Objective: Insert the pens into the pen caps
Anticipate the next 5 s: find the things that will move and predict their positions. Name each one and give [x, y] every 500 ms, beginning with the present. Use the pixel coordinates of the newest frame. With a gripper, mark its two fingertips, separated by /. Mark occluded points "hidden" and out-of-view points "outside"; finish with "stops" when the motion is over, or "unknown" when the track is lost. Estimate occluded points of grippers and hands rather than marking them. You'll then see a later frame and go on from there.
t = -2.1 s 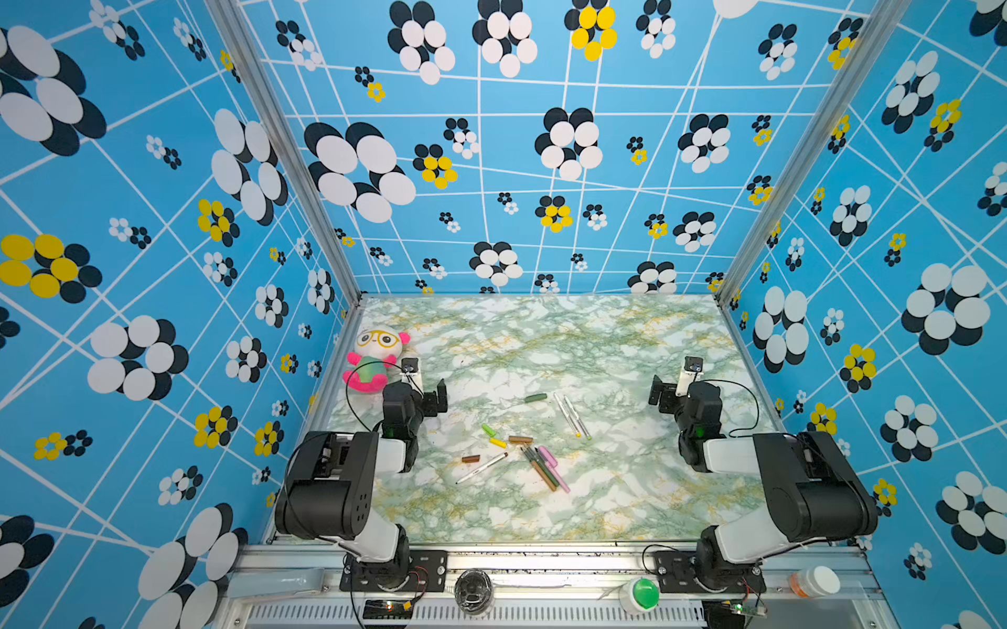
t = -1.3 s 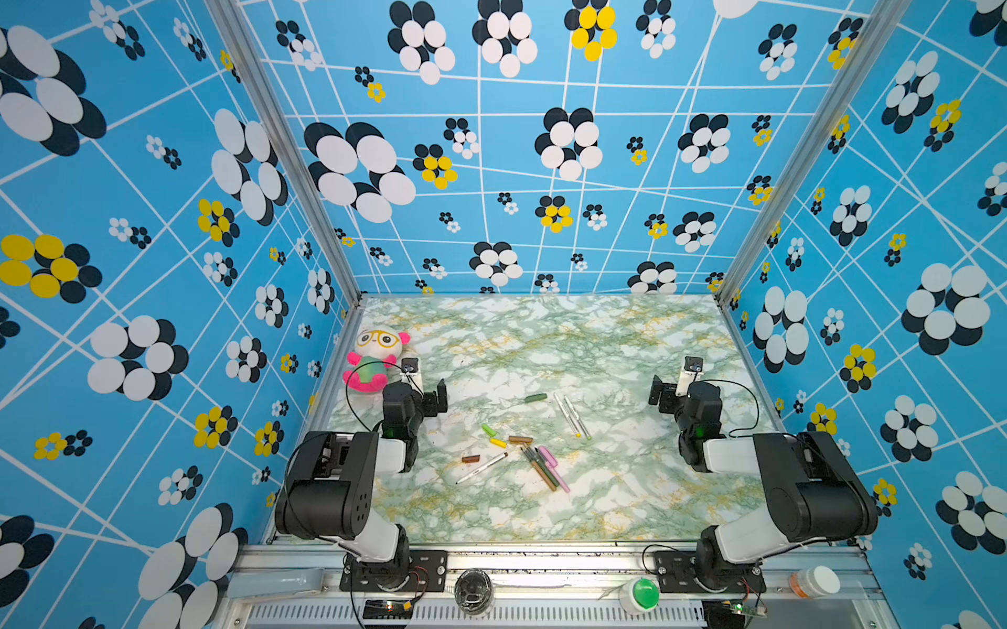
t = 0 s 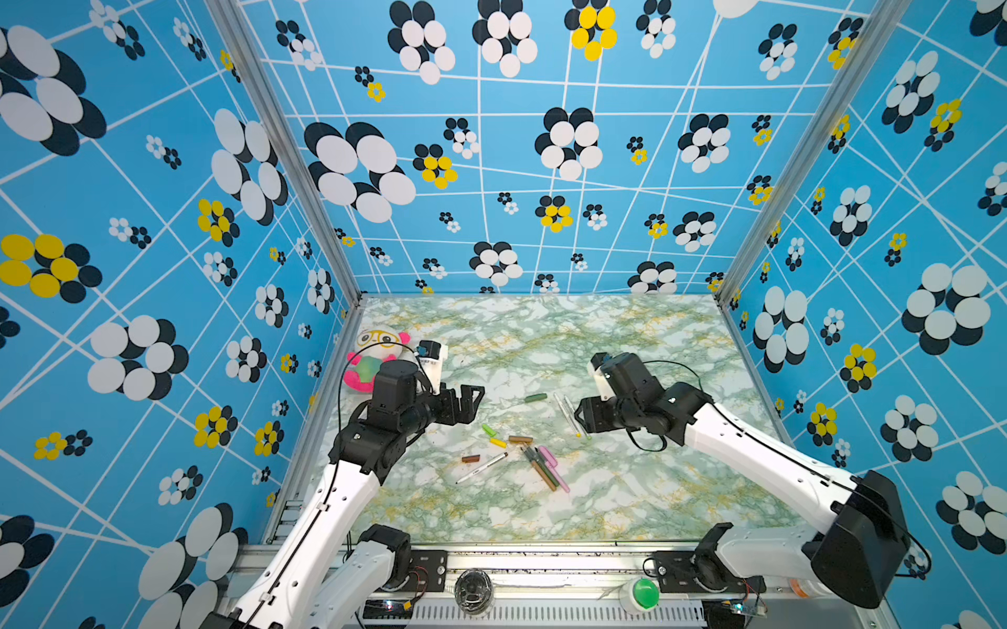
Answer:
pink pen: [552, 470] [552, 470] hidden hidden hidden hidden hidden [555, 469] [555, 469] [556, 443] [559, 403]
robot's left gripper: [446, 386]/[483, 391] [446, 387]/[483, 391] [445, 388]/[482, 392] [445, 388]/[482, 392] [445, 388]/[482, 392] [445, 388]/[482, 392] [445, 388]/[482, 392] [445, 388]/[482, 392] [445, 388]/[482, 392] [450, 388]/[486, 393] [483, 391]/[514, 402]
robot's right gripper: [576, 417]/[597, 414] [558, 481]/[570, 472] [560, 486]/[570, 479] [562, 486]/[569, 481] [561, 484]/[566, 479] [561, 483]/[564, 479] [557, 477]/[562, 471] [551, 469]/[556, 464] [550, 466]/[553, 463] [552, 436]/[555, 434] [562, 399]/[566, 398]

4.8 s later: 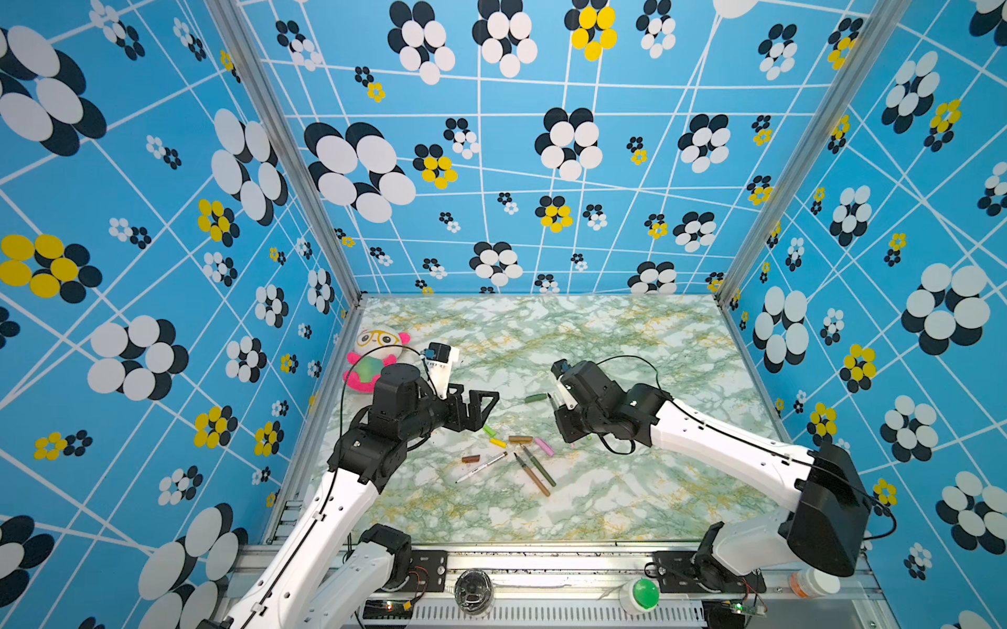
pink pen: [557, 415] [562, 384] [561, 382] [559, 380] [559, 379] [508, 368] [469, 381] [459, 390] [459, 390] [464, 392] [477, 395]
robot's left gripper: [465, 388]/[499, 396] [512, 394]/[540, 407] [543, 400]/[564, 407] [558, 400]/[567, 403] [561, 399]/[564, 400] [519, 386]/[523, 387] [470, 401]/[474, 401] [466, 406]/[470, 406] [466, 407]/[470, 407] [471, 408]/[475, 408] [481, 409]/[486, 409]
robot's right gripper: [558, 419]/[562, 417] [559, 382]/[562, 382] [555, 380]/[557, 381] [554, 380]/[556, 381] [554, 380]/[556, 380] [563, 394]/[575, 394] [549, 446]/[564, 439] [540, 450]/[551, 443] [541, 450]/[549, 445] [541, 442]/[546, 440] [548, 436]/[552, 435]

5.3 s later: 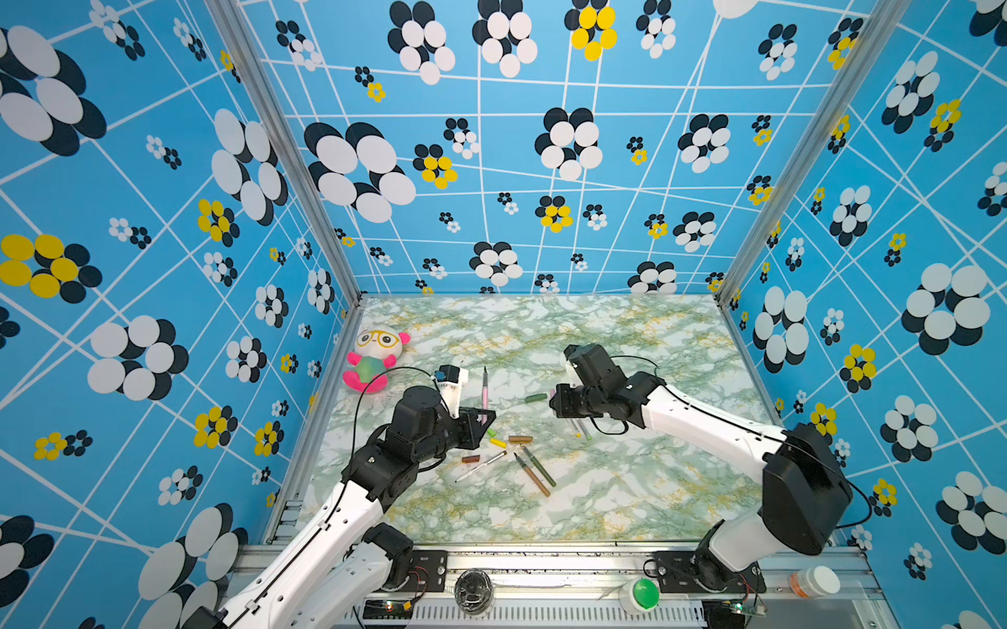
pink pen: [485, 398] [526, 409] [536, 406] stops
pink pen cap: [554, 406] [555, 366] [550, 364] [548, 363] [548, 363] [548, 362] [548, 364] [551, 361] [554, 354] stops
robot's left gripper: [491, 415]/[495, 415] [529, 427]/[533, 428] [544, 426]/[548, 427] stops
robot's right gripper: [551, 402]/[555, 403] [552, 367]/[556, 368] [546, 361]/[549, 363] [546, 362]/[549, 364] [546, 362]/[549, 364] [546, 361]/[549, 363] [545, 364]/[548, 365] [549, 364]/[551, 366] [551, 358]/[553, 359] stops

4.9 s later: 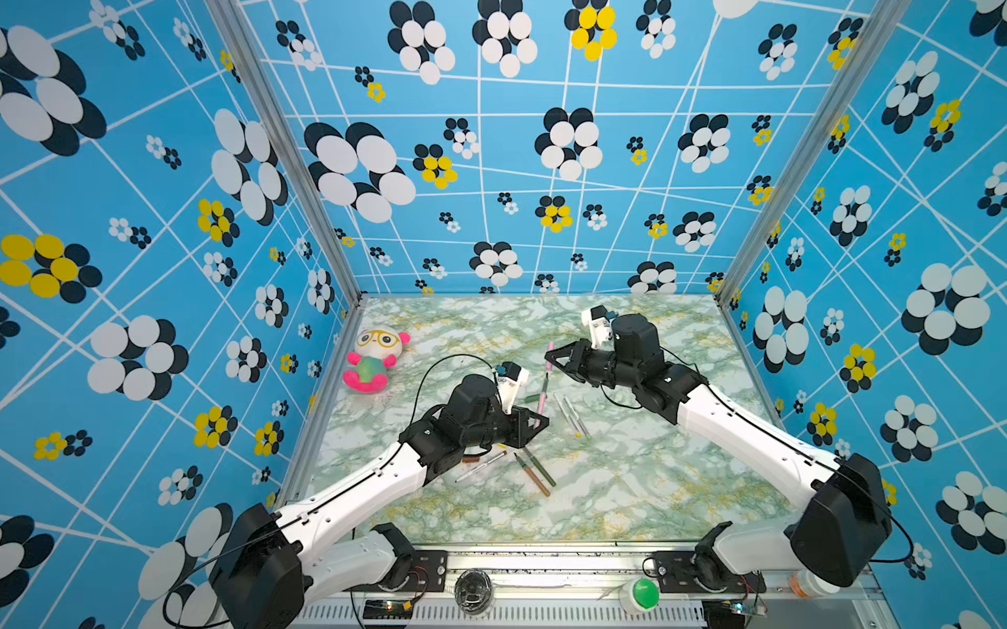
robot's left gripper: [545, 421]/[548, 422] [545, 421]/[548, 422] [545, 421]/[548, 422] [543, 420]/[547, 421] [543, 414]/[547, 415] [544, 413]/[548, 414] [541, 408]/[545, 409] [538, 407]/[543, 409] [534, 405]/[538, 406] [533, 404]/[537, 405] [542, 402]/[546, 403]

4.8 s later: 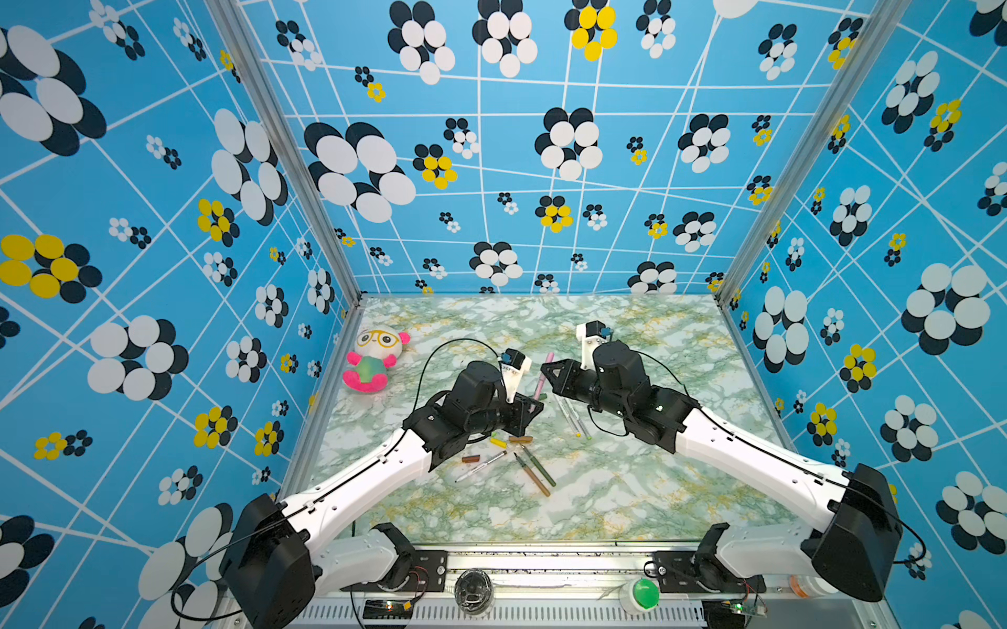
pink pen: [537, 392] [535, 379] [533, 377] [538, 377] [543, 376] [580, 389] [616, 420] [617, 435] [608, 435] stops
pink pen cap: [548, 365] [541, 352] [538, 351] [543, 350] [547, 349] [583, 362] hidden hidden hidden hidden [599, 417]
robot's left gripper: [538, 403]/[542, 405] [539, 395]/[542, 396] [538, 395]/[542, 396] [540, 395]/[544, 395] [539, 393]/[545, 394] [524, 399]/[544, 408] [492, 354]/[519, 363] [480, 367]/[514, 376] [475, 372]/[509, 380] [467, 381]/[501, 387] [465, 384]/[499, 388]
robot's right gripper: [542, 369]/[546, 370] [545, 375]/[552, 376] [542, 377]/[553, 378] [530, 376]/[539, 377] [532, 375]/[535, 375] [579, 379]/[582, 380] [614, 418]/[618, 417] [613, 435]/[617, 434] [603, 433]/[608, 432] [596, 424]/[610, 422] [572, 403]/[585, 401]

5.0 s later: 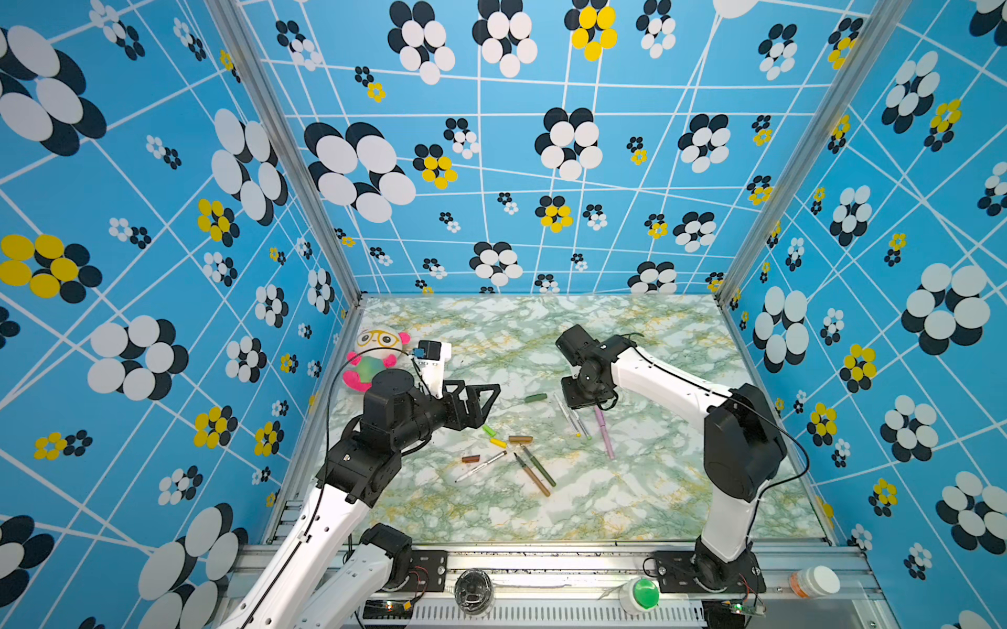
white pen: [576, 417] [576, 417] [574, 416] [573, 414] [565, 402] [526, 387] [501, 383] [492, 386] [482, 382] [443, 381] [419, 382]
robot's left gripper: [465, 384]/[499, 388] [469, 390]/[501, 392] [472, 393]/[503, 392] [469, 398]/[499, 394] [478, 406]/[504, 408] [488, 407]/[510, 410] [497, 407]/[513, 410] [501, 410]/[505, 410] [484, 404]/[488, 403] [434, 402]/[438, 401] [428, 403]/[433, 402]
robot's right gripper: [572, 403]/[585, 401] [572, 411]/[583, 408] [572, 417]/[581, 414] [573, 417]/[576, 416] [566, 388]/[569, 388] [519, 381]/[522, 382] [498, 383]/[500, 384] [491, 387]/[493, 387] [486, 380]/[496, 381] [485, 391]/[499, 388] [485, 423]/[502, 414]

